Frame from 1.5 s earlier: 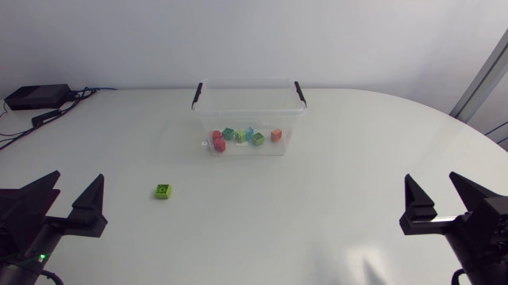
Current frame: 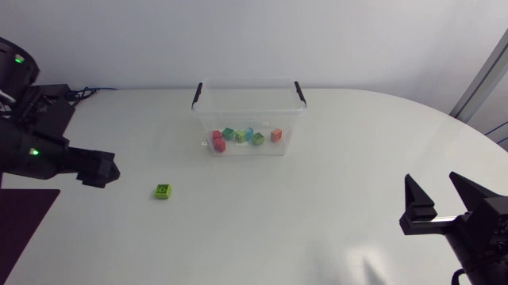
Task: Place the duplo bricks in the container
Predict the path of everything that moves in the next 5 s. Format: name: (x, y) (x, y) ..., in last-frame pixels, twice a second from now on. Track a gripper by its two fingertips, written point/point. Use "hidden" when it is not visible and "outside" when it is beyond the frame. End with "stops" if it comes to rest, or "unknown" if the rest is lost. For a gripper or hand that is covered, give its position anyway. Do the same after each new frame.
lime green duplo brick: (163, 192) (163, 192) (167, 190) (177, 185) (179, 185) (177, 189) (175, 191) hidden (175, 193) (179, 169) (187, 129)
robot's left gripper: (79, 173)/(121, 181) (128, 198)/(161, 204) (153, 195)/(182, 201) (157, 186)/(186, 191) (170, 179)/(197, 185) (179, 185)/(188, 186) (172, 185)/(187, 192) (169, 184)/(184, 202) (175, 189)/(184, 201) (175, 193)/(180, 200) (167, 157)/(173, 165)

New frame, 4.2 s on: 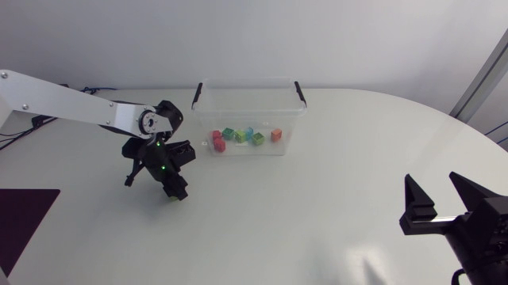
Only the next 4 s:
lime green duplo brick: (175, 193) (182, 153) (190, 113) (194, 89) hidden (252, 143) stops
robot's left gripper: (176, 192)/(181, 199) (170, 196)/(175, 203) (176, 121)/(183, 129) (195, 67)/(206, 70) (217, 91)/(226, 94) (211, 97)/(235, 107) (143, 45)/(180, 58) (47, 13)/(105, 30) (33, 64)/(95, 78)

